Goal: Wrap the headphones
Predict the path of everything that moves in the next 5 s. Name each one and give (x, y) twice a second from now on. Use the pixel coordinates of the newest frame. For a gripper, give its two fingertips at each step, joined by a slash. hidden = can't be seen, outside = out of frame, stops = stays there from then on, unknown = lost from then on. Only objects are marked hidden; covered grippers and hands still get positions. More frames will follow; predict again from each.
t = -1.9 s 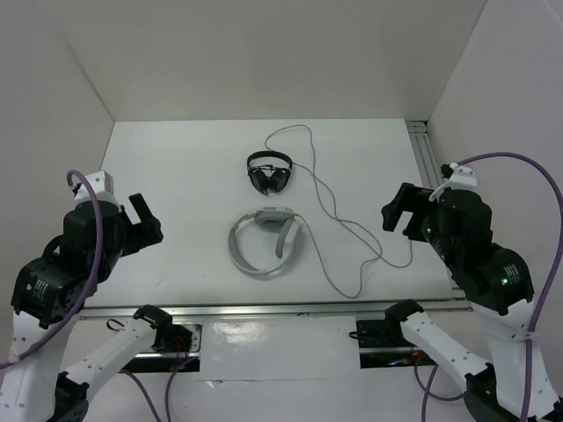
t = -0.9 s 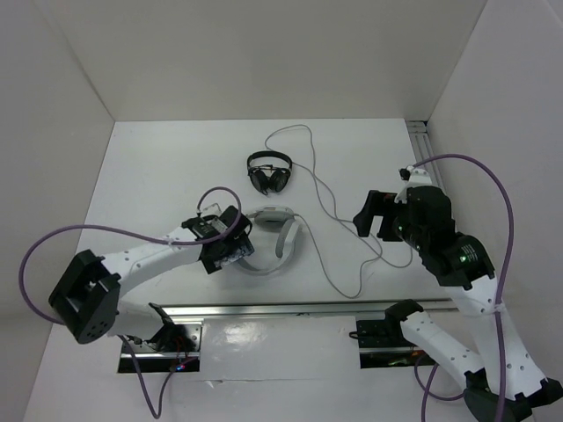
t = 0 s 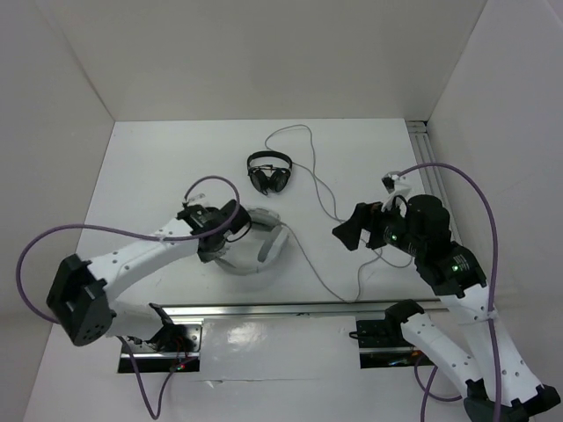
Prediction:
white headphones: (251, 241) (227, 177) (217, 163) (216, 163) (213, 163) (213, 186) (256, 245) (275, 281) (275, 284) (273, 263) (281, 217)
grey headphone cable: (336, 216) (321, 201) (315, 197) (315, 197) (315, 197) (323, 192) (324, 209) (325, 220) (325, 222) (321, 215) (316, 201)
robot's left gripper: (211, 253)/(212, 253) (168, 176)/(170, 175) (163, 176)/(165, 175) (163, 176)/(165, 175) (161, 176)/(163, 175) (158, 192)/(160, 192) (232, 217)/(233, 218) (251, 240)/(252, 241) (257, 242)/(258, 244) (250, 231)/(251, 233) (240, 192)/(241, 193)
robot's right gripper: (333, 229)/(358, 223) (306, 210)/(322, 200) (275, 226)/(290, 211) (271, 244)/(282, 225) (264, 244)/(264, 244) (288, 217)/(288, 217) (306, 212)/(306, 212) (313, 210)/(313, 210) (303, 213)/(303, 213) (281, 221)/(290, 212) (254, 224)/(269, 209)

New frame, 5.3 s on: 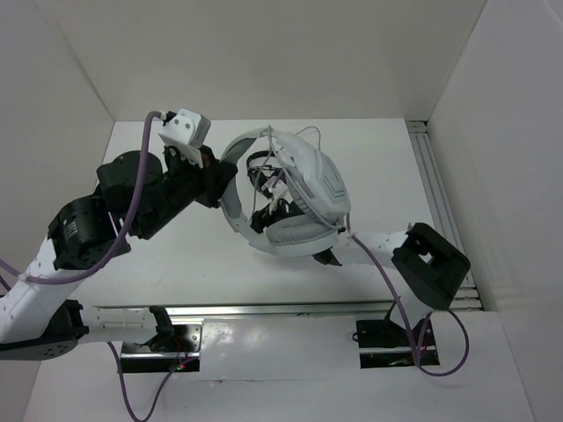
white headphones: (286, 192) (279, 192) (273, 194) (271, 194) (256, 181) (239, 147) (238, 172) (247, 201) (258, 226) (261, 239) (257, 243)
grey headphone cable: (312, 193) (309, 192) (308, 193) (307, 193) (302, 191) (293, 191) (299, 203) (304, 209) (307, 213) (305, 226) (299, 237)
robot's left gripper: (234, 166)/(236, 167) (219, 167)/(221, 168) (222, 172)/(224, 173) (218, 174)/(220, 175) (207, 170)/(208, 170) (180, 152)/(182, 152) (188, 174)/(190, 174) (202, 211)/(204, 211) (215, 217)/(217, 218) (223, 218)/(225, 218) (220, 226)/(221, 227)
robot's right gripper: (242, 227)/(256, 214) (259, 207)/(275, 198) (271, 211)/(285, 198) (247, 237)/(257, 221) (243, 218)/(243, 218) (233, 261)/(233, 261) (233, 270)/(233, 270) (273, 225)/(273, 225) (297, 195)/(300, 193) (291, 180)/(294, 178) (285, 168)/(285, 168)

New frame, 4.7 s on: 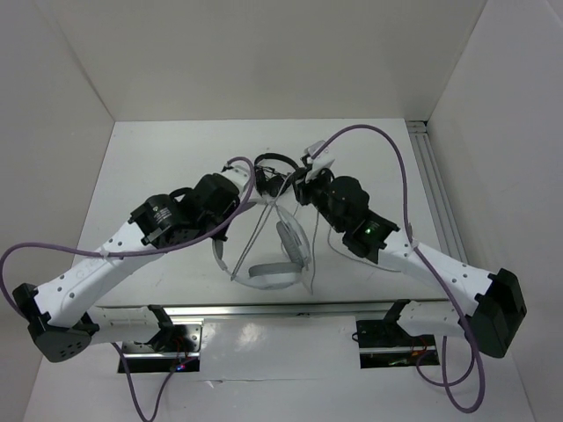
white headphones: (262, 244) (255, 242) (254, 232) (258, 210) (243, 159) (230, 150) (227, 193) (247, 222) (255, 252) (242, 229) (235, 189)
grey headphone cable: (304, 233) (297, 238) (294, 235) (286, 223) (274, 212) (268, 219) (270, 232) (282, 229) (290, 231) (276, 223) (255, 200)
robot's left gripper: (223, 223)/(225, 224) (214, 217)/(216, 218) (210, 211)/(212, 212) (215, 195)/(216, 195) (188, 141)/(190, 141) (177, 146)/(178, 146) (181, 203)/(183, 203) (208, 217)/(209, 217) (216, 233)/(217, 234) (195, 208)/(197, 208) (179, 176)/(181, 176)
robot's right gripper: (288, 173)/(295, 169) (281, 178)/(281, 178) (275, 180)/(275, 180) (241, 207)/(247, 202) (236, 240)/(236, 240) (219, 302)/(219, 302) (236, 254)/(236, 254) (293, 173)/(293, 173) (296, 152)/(297, 151) (254, 190)/(255, 190) (227, 231)/(232, 227)

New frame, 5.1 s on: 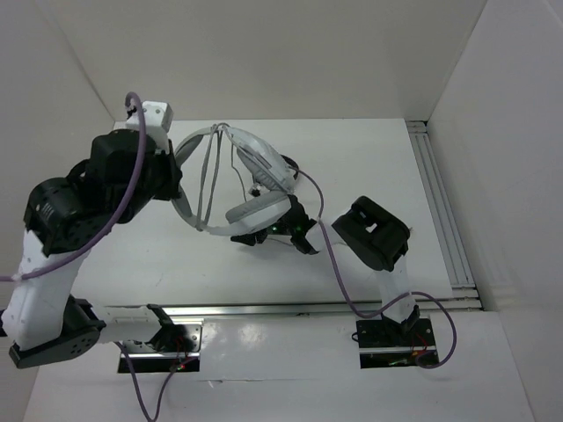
white headphones: (234, 180) (226, 115) (228, 177) (241, 234) (240, 212) (214, 156) (227, 193) (263, 231) (264, 227) (255, 225) (248, 222)
grey headphone cable: (250, 194) (240, 180) (244, 209) (265, 235) (252, 220) (220, 194) (227, 217) (261, 219) (260, 208) (252, 210) (243, 211)
robot's left gripper: (180, 170)/(182, 170) (178, 121)/(180, 121) (179, 174)/(181, 174) (200, 223)/(202, 223) (198, 210)/(199, 210) (172, 168)/(173, 167) (184, 198)/(186, 198) (222, 220)/(224, 220) (221, 213)/(223, 213) (201, 209)/(203, 210) (201, 202)/(203, 202)
robot's right gripper: (231, 238)/(235, 234) (237, 278)/(237, 278) (220, 281)/(220, 281) (294, 191)/(294, 191) (261, 196)/(261, 196) (230, 273)/(230, 273) (243, 239)/(243, 239) (293, 150)/(293, 150) (285, 128)/(285, 128) (273, 158)/(273, 158) (259, 170)/(260, 170)

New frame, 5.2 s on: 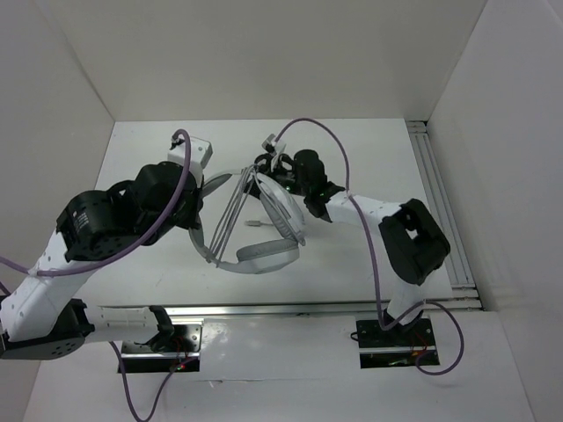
white headphones: (247, 221) (237, 193) (231, 165) (226, 157) (224, 184) (234, 210) (254, 233) (261, 239) (257, 247) (254, 247) (255, 242)
grey headphone cable: (240, 210) (223, 188) (216, 176) (212, 179) (213, 200) (225, 213) (244, 232) (251, 235) (247, 238) stops
robot's left gripper: (200, 201)/(201, 202) (180, 180)/(182, 180) (163, 167)/(165, 167) (183, 154)/(185, 154) (170, 187)/(172, 187) (194, 214)/(195, 214) (224, 219)/(226, 220) (224, 224)/(226, 225) (218, 231)/(219, 231) (217, 230)/(219, 231) (218, 224)/(219, 224)
robot's right gripper: (241, 190)/(244, 187) (222, 224)/(226, 220) (220, 234)/(220, 234) (208, 302)/(208, 302) (225, 284)/(225, 284) (267, 235)/(267, 235) (284, 192)/(284, 192) (285, 186)/(291, 180) (295, 185)/(303, 178) (299, 196)/(311, 187) (300, 192)/(317, 183)

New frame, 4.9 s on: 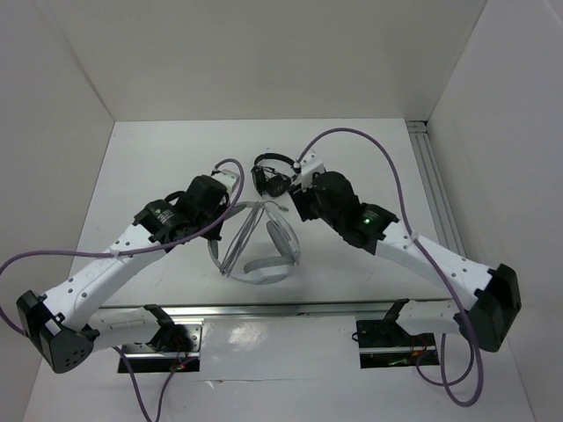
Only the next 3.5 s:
white headphones: (254, 243) (259, 240) (239, 215) (219, 189) (211, 181) stops
grey headphone cable: (245, 236) (248, 236) (228, 212) (207, 188) (201, 180) stops
robot's left gripper: (217, 226)/(218, 227) (219, 228)/(221, 229) (194, 200)/(195, 200) (177, 195)/(179, 194) (177, 193)/(179, 193) (172, 200)/(185, 195) (155, 185)/(180, 172) (134, 206)/(164, 195)
robot's right gripper: (296, 200)/(311, 190) (325, 184)/(325, 184) (316, 197)/(333, 193) (308, 207)/(324, 201) (294, 218)/(309, 211) (287, 224)/(304, 215) (279, 225)/(308, 210) (328, 215)/(360, 205)

